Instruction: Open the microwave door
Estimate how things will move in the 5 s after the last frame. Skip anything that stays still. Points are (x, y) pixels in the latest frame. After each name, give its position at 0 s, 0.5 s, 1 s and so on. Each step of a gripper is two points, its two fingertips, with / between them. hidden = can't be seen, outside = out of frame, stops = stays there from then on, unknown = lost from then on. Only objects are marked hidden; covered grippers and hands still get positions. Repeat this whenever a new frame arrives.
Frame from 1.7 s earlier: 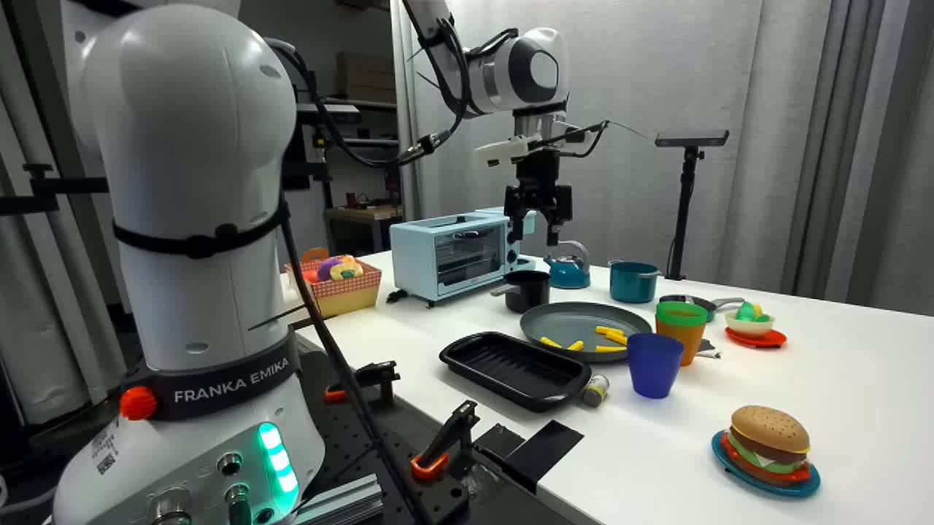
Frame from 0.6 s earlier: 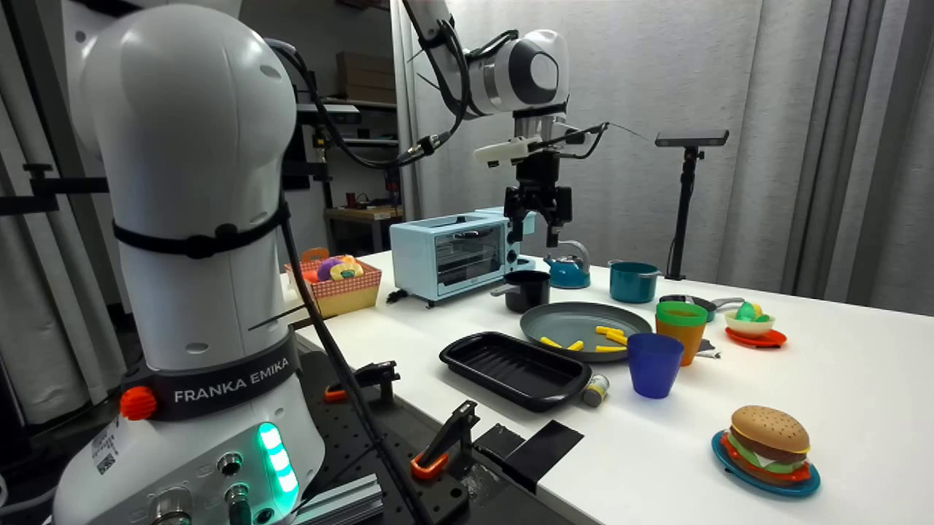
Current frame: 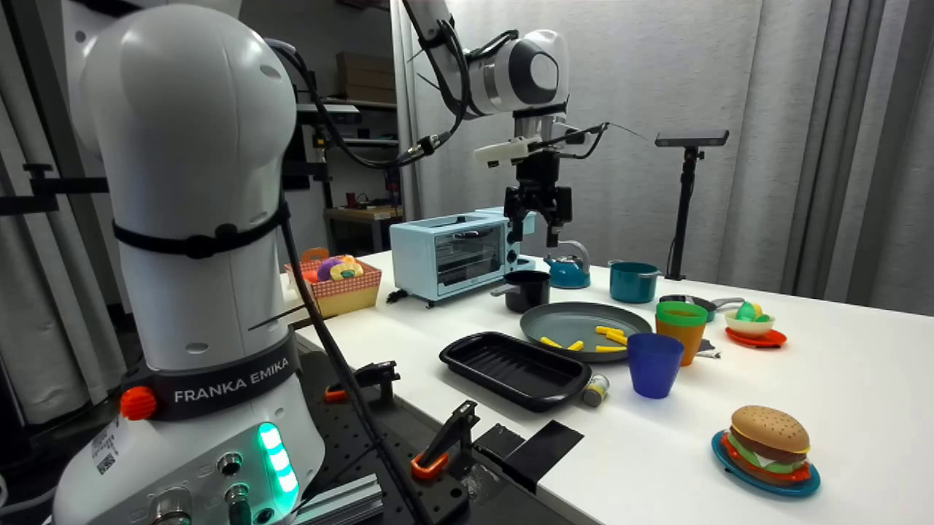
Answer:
gripper: (552, 245)/(520, 241) (552, 245)/(520, 241) (552, 245)/(520, 241) (552, 245)/(520, 241) (551, 246)/(519, 241) (561, 243)/(528, 239) (553, 236)/(521, 233) (543, 233)/(512, 229) (537, 233)/(507, 229) (527, 230)/(497, 227) (522, 228)/(492, 225)

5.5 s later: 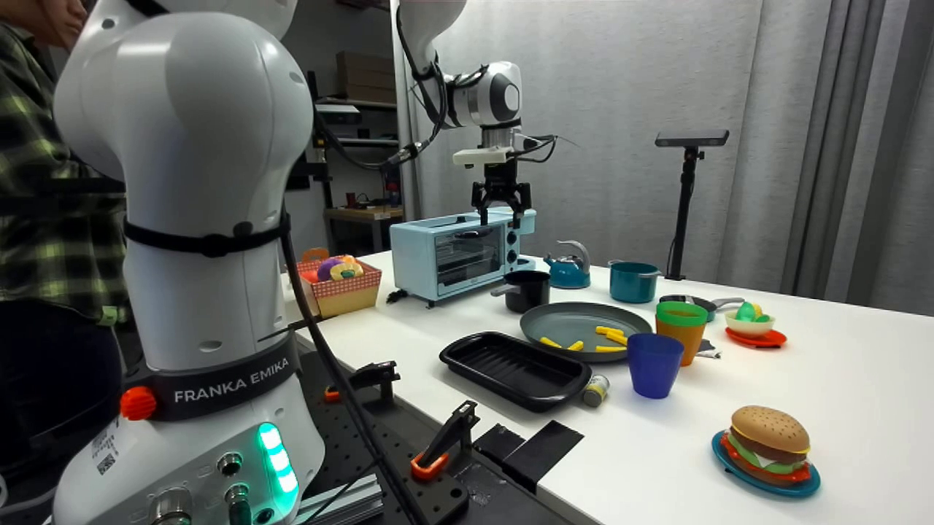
gripper: (516, 227)/(486, 224) (507, 226)/(477, 223) (505, 225)/(476, 223) (505, 225)/(476, 223) (505, 226)/(476, 224) (505, 228)/(476, 226) (503, 231)/(474, 229) (503, 234)/(473, 231) (505, 233)/(476, 231) (508, 234)/(481, 231) (507, 245)/(481, 241)

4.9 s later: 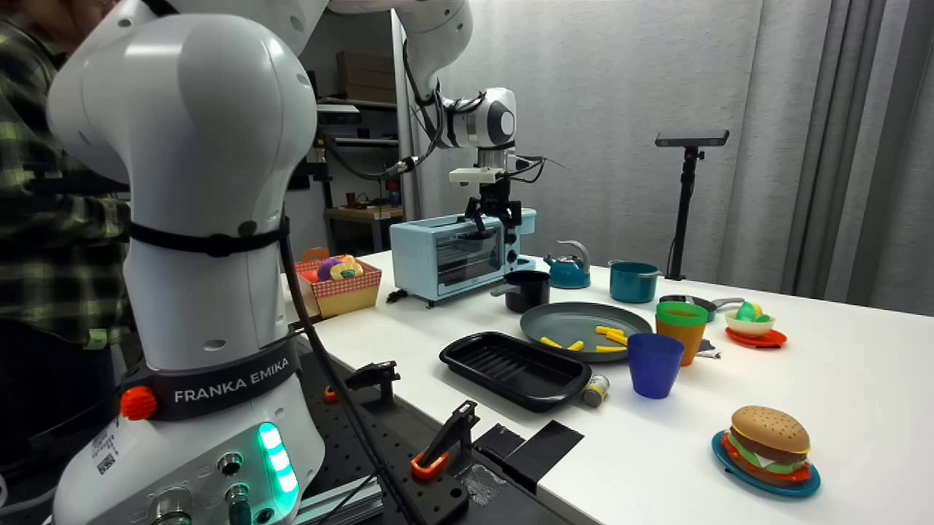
gripper: (507, 242)/(481, 238) (509, 246)/(483, 242) (516, 248)/(489, 244) (525, 255)/(499, 251) (528, 258)/(502, 254) (531, 262)/(504, 257) stops

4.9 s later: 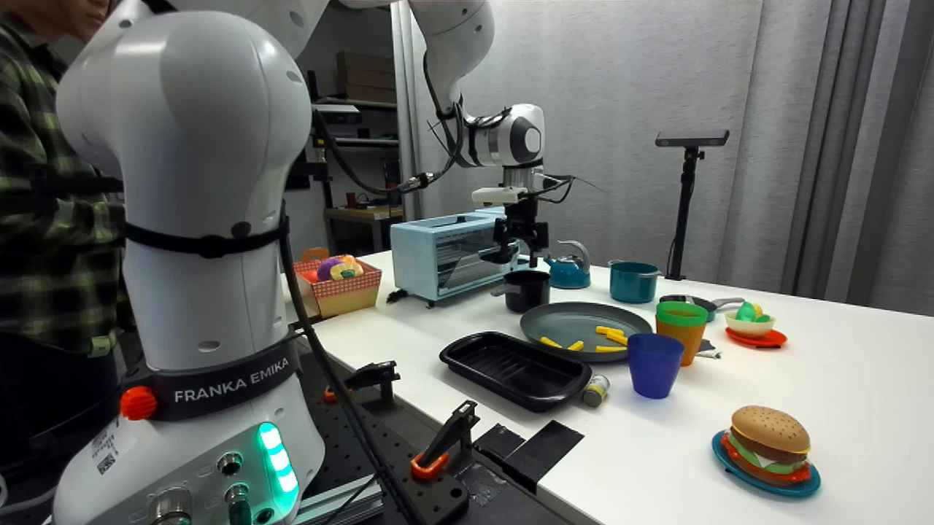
glass toaster oven door: (482, 268) (478, 265) (475, 262) stops
gripper: (533, 265)/(506, 260) (529, 259)/(502, 254) (521, 250)/(495, 246) (515, 246)/(488, 242) (508, 243)/(481, 239) (506, 241)/(479, 238) (506, 240)/(479, 237) (505, 239)/(478, 237) (501, 234)/(474, 233) (500, 233)/(474, 232) (505, 240)/(479, 237)

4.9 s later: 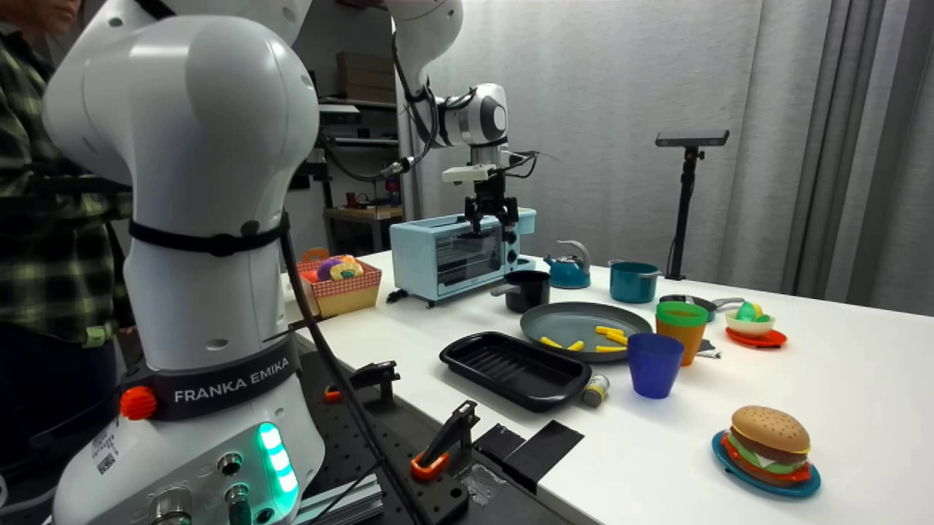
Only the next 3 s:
gripper: (505, 239)/(479, 237) (507, 241)/(480, 238) (510, 243)/(484, 240) (515, 248)/(489, 244) (523, 257)/(496, 252) (526, 264)/(500, 257) (527, 269)/(502, 260)

